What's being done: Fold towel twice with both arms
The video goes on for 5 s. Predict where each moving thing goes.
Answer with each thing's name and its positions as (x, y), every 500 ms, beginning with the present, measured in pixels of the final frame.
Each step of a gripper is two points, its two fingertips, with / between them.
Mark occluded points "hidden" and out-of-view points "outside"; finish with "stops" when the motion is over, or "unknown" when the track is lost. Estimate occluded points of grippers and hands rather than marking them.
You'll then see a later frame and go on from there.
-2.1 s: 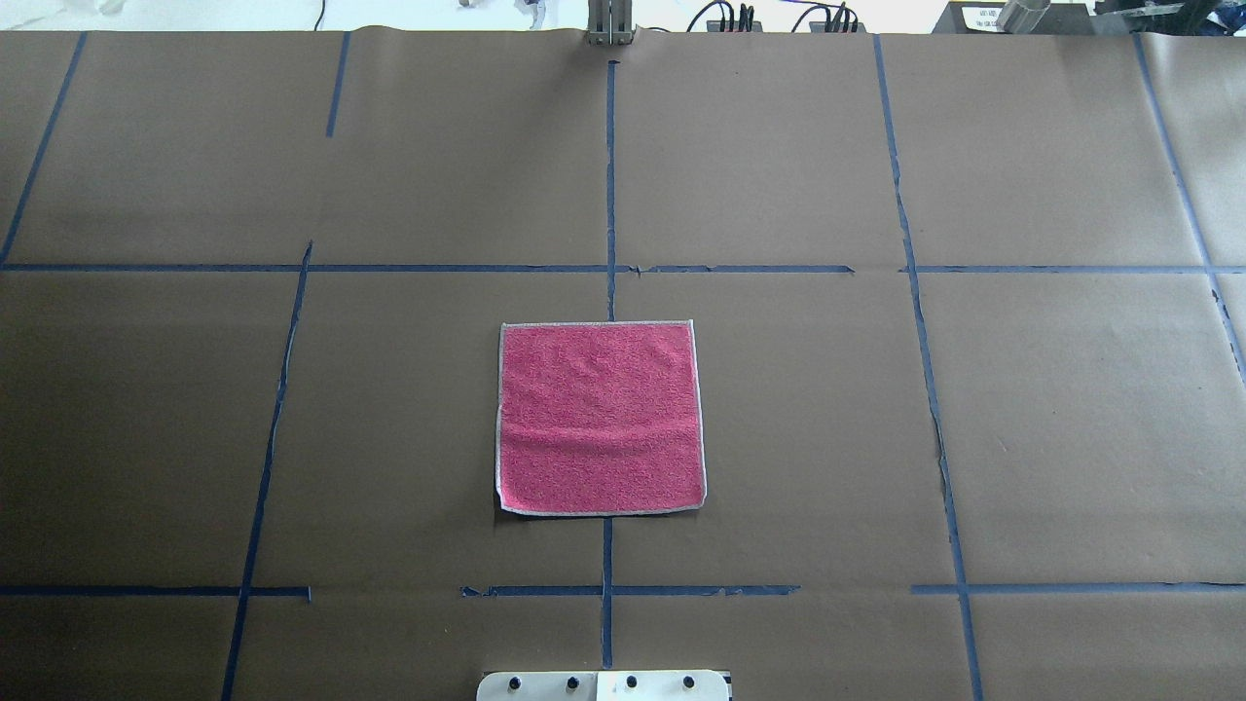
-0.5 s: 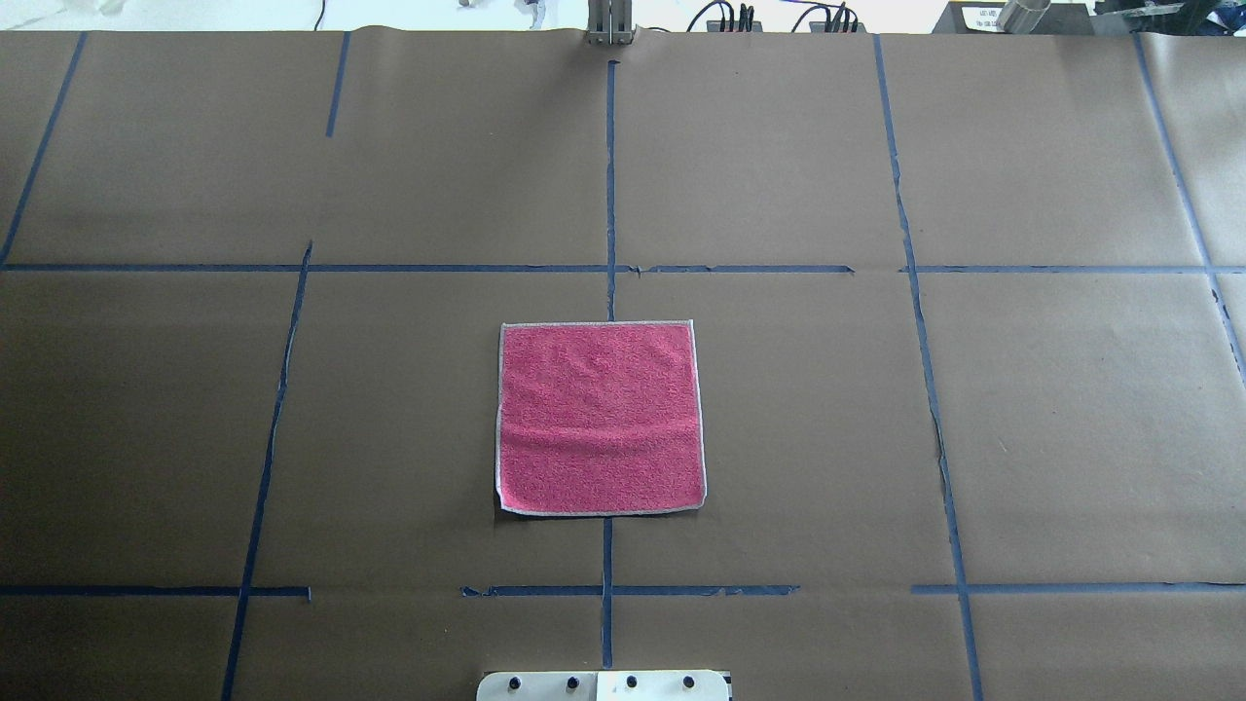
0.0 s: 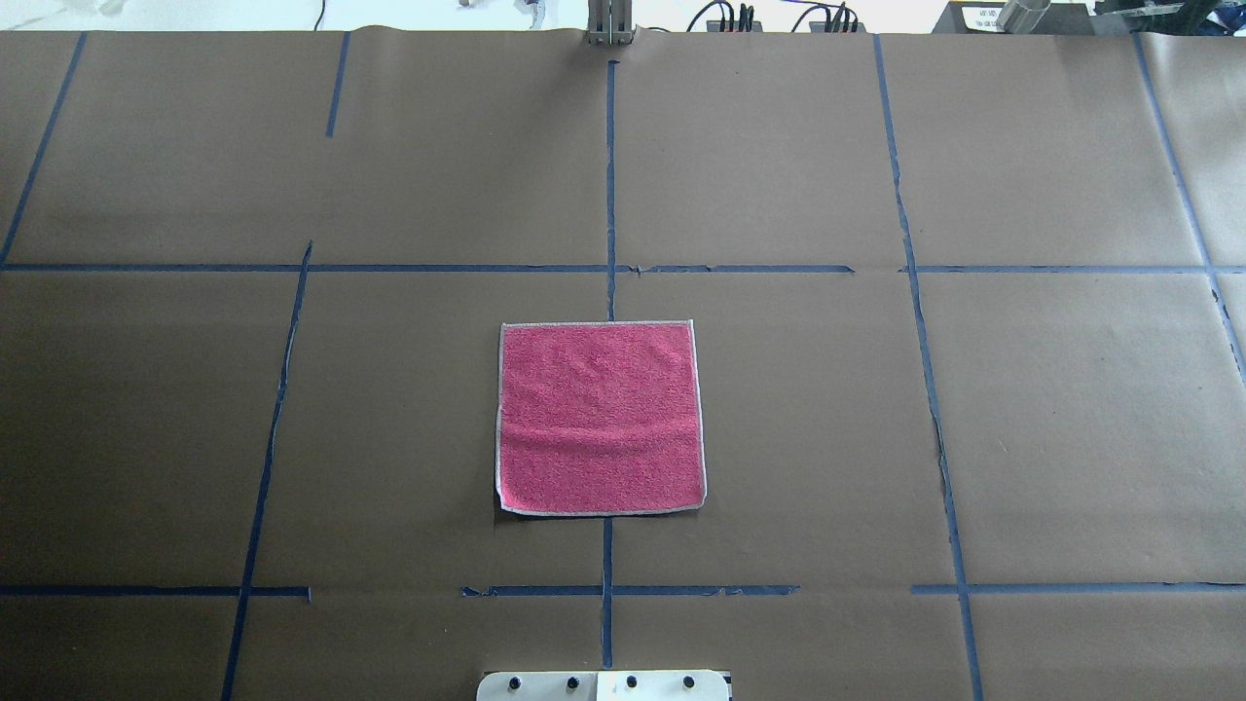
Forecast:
robot's left gripper: outside outside outside outside/(22, 356) (165, 384)/(244, 386) (311, 450)/(393, 434) (391, 484)/(470, 461) (399, 487)/(477, 463) stops
robot's right gripper: outside (1239, 339)/outside (1094, 344)/(1166, 345) (906, 374)/(979, 388) (742, 451)/(818, 473) (680, 493)/(755, 521) (680, 477)/(743, 512) (678, 477)/(734, 511) (676, 482)/(726, 512) (678, 497)/(720, 523) (683, 498)/(710, 516)

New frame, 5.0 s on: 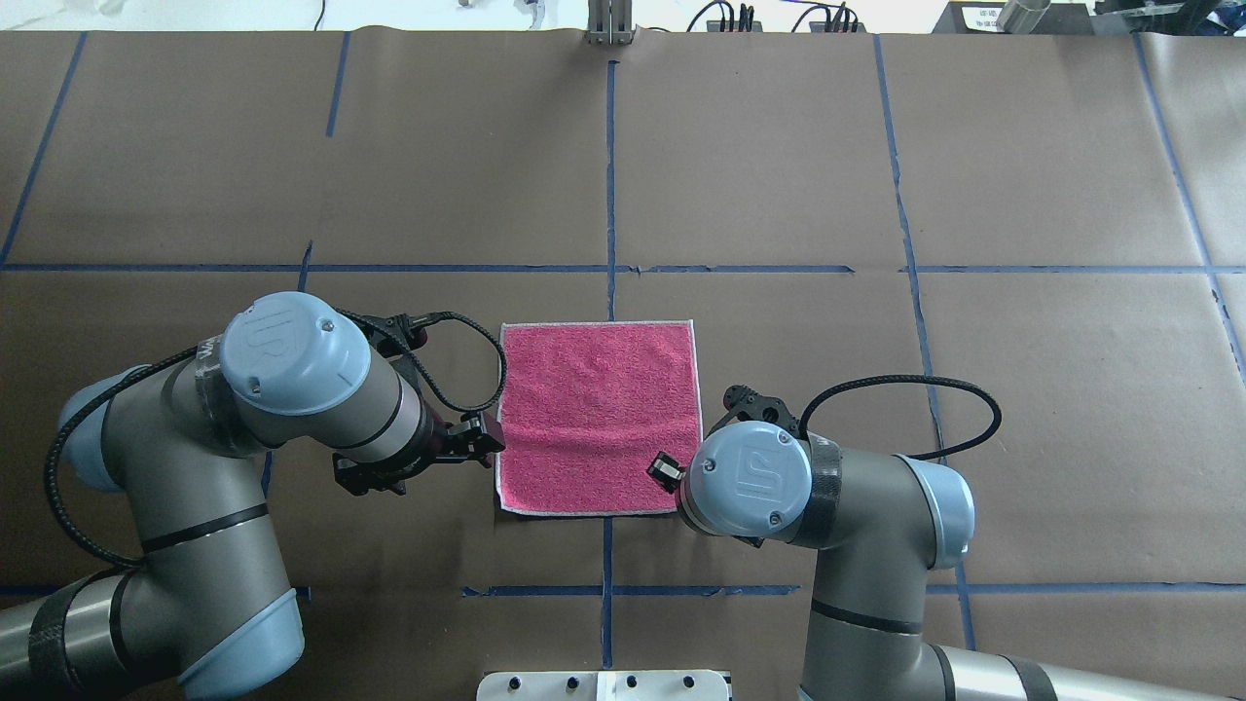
pink and grey towel: (600, 419) (600, 419) (600, 419) (600, 419) (600, 419) (600, 419) (601, 420) (615, 428) (629, 435) (631, 403) (630, 396)
robot's left gripper: (405, 485)/(484, 461) (406, 486)/(485, 460) (428, 495)/(503, 468) (471, 499)/(520, 482) (481, 507)/(516, 495) (496, 504)/(503, 501) (508, 502)/(509, 502) (520, 501)/(521, 501) (525, 499)/(526, 498) (522, 452)/(523, 451) (526, 388)/(526, 388)
robot's right gripper: (684, 497)/(710, 515) (692, 497)/(709, 508) (698, 503)/(698, 503) (696, 500)/(696, 500) (697, 499)/(697, 499) (697, 499)/(697, 499) (703, 499)/(703, 499) (727, 512)/(727, 512) (726, 517)/(726, 517) (737, 443)/(737, 443) (723, 365)/(723, 365)

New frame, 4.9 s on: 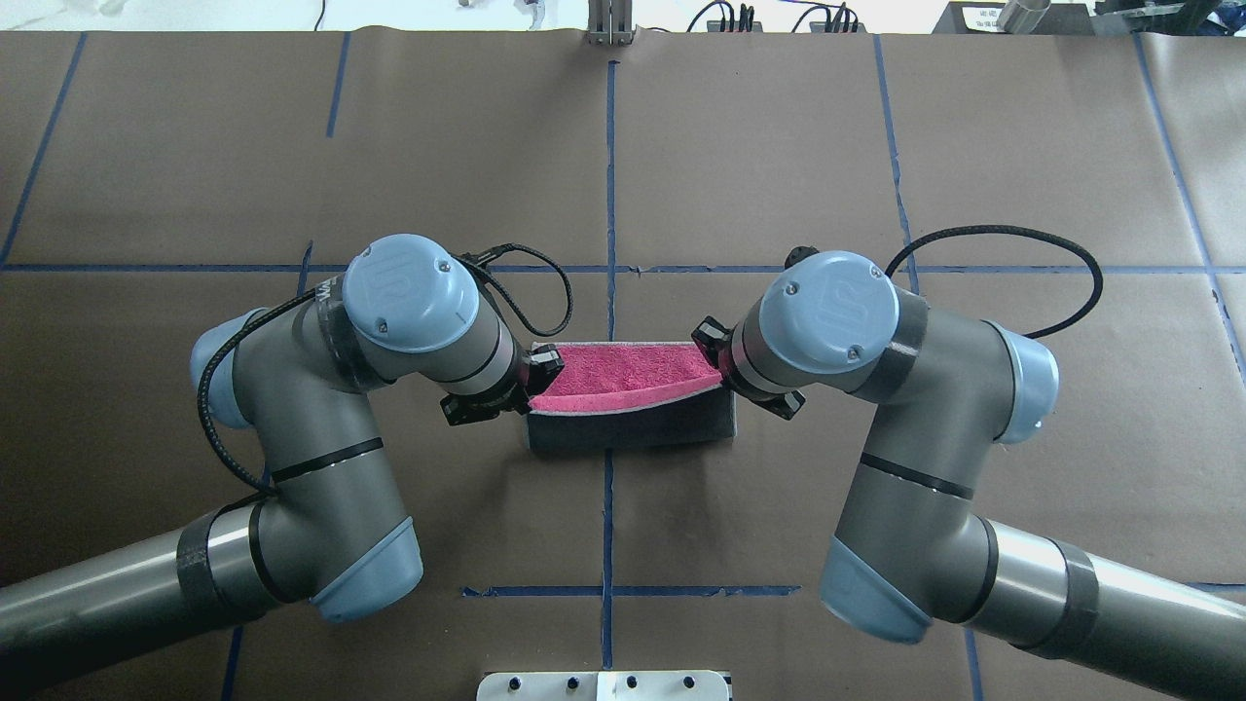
pink and grey towel: (631, 397) (628, 392) (623, 381) stops
robot's left gripper: (524, 406)/(524, 405) (527, 367)/(528, 367) (523, 351)/(524, 350) (506, 330)/(539, 310) (492, 347)/(546, 311) (498, 403)/(544, 365) (503, 429)/(547, 392) (506, 429)/(542, 400) (523, 415)/(528, 410) (514, 386)/(514, 386) (574, 363)/(575, 362)
robot's right gripper: (728, 381)/(728, 381) (714, 347)/(714, 347) (712, 339)/(712, 339) (703, 319)/(722, 336) (704, 289)/(760, 340) (740, 285)/(800, 335) (748, 288)/(808, 338) (749, 287)/(809, 337) (749, 287)/(809, 337) (750, 285)/(809, 335) (812, 267)/(875, 318)

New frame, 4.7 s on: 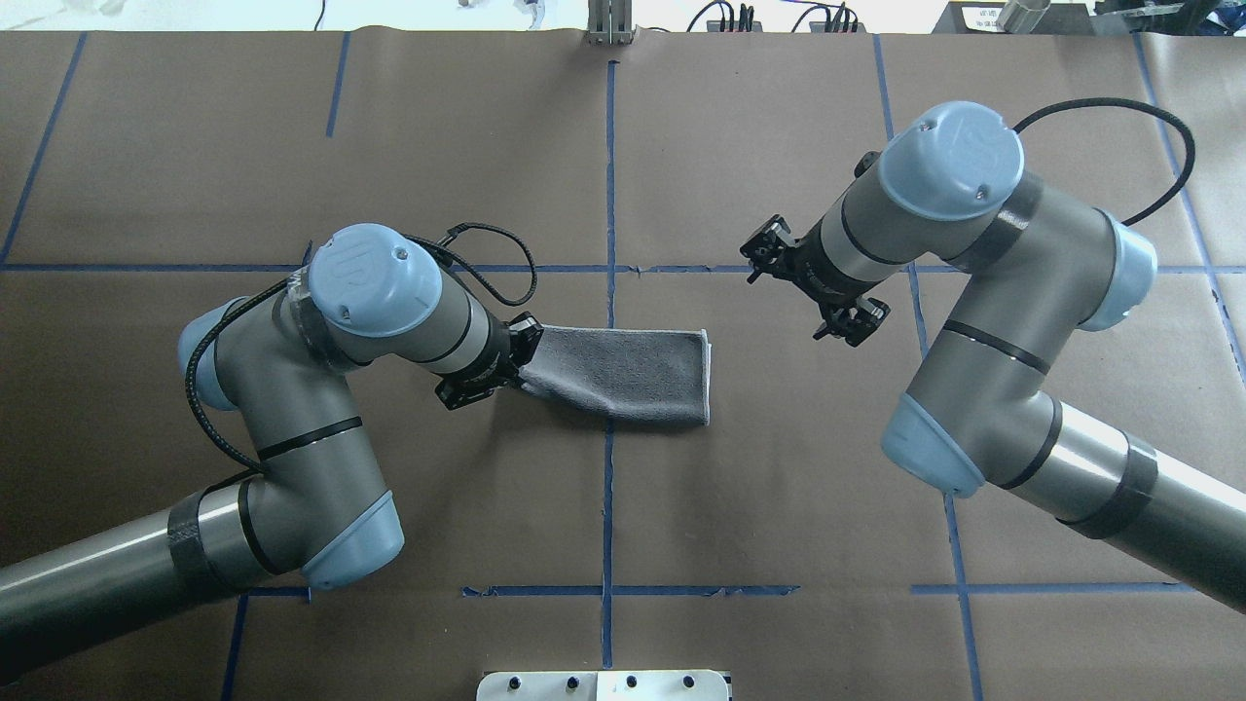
pink and grey towel: (617, 374) (635, 374) (652, 375) (670, 376) stops
robot's left gripper: (519, 380)/(519, 379) (616, 355)/(617, 355) (686, 371)/(686, 371) (715, 376)/(716, 375) (700, 389)/(749, 363) (598, 376)/(673, 342) (373, 322)/(454, 312) (83, 276)/(161, 292) outside outside outside
robot's right gripper: (758, 280)/(818, 331) (844, 261)/(909, 311) (875, 259)/(941, 308) (877, 260)/(943, 309) (882, 253)/(948, 302) (926, 228)/(996, 272) (1010, 228)/(1086, 257) (1145, 263)/(1223, 275) (1232, 306)/outside outside outside

